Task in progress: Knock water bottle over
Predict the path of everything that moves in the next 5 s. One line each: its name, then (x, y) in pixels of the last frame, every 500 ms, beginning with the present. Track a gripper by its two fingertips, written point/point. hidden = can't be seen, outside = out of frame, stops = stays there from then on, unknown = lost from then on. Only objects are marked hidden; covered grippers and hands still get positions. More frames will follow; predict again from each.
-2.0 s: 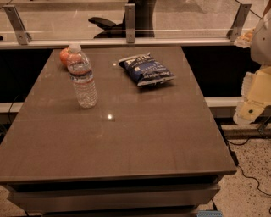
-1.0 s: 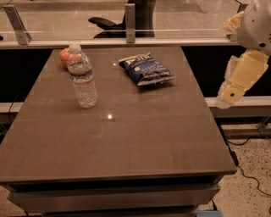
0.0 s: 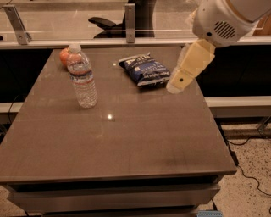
robot gripper: (171, 90)/(187, 22) (151, 88)/(172, 24) (131, 89)/(155, 29) (116, 95)/(140, 37) (104, 100)/(127, 45) (95, 103)/(116, 52) (88, 103)/(108, 54) (82, 104)/(101, 56) (80, 105)/(99, 58) (79, 104)/(98, 58) (77, 103)/(95, 58)

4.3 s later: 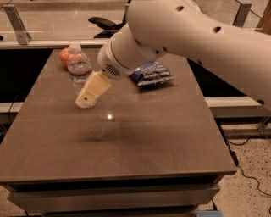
robot gripper: (80, 105)/(99, 58) (77, 104)/(96, 58) (75, 102)/(92, 58) (72, 99)/(88, 58) (73, 89)/(84, 64) (74, 83)/(82, 70) (76, 82)/(82, 69) (78, 81)/(84, 69) (80, 82)/(85, 69) (82, 84)/(86, 71) (83, 89)/(86, 75)

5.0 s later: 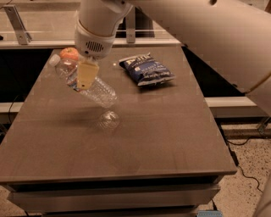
clear plastic water bottle: (85, 82) (86, 87) (87, 91) (88, 94) (89, 96) (89, 99) (87, 103) (86, 105) (84, 106) (85, 104) (88, 93)
robot gripper: (83, 89)/(86, 75) (83, 94)/(86, 80) (84, 98)/(86, 84) (84, 101)/(86, 87) (85, 103)/(87, 89) (84, 107)/(86, 93) (83, 111)/(85, 96) (82, 114)/(83, 99) (80, 116)/(82, 101) (79, 122)/(82, 99) (78, 133)/(83, 87)

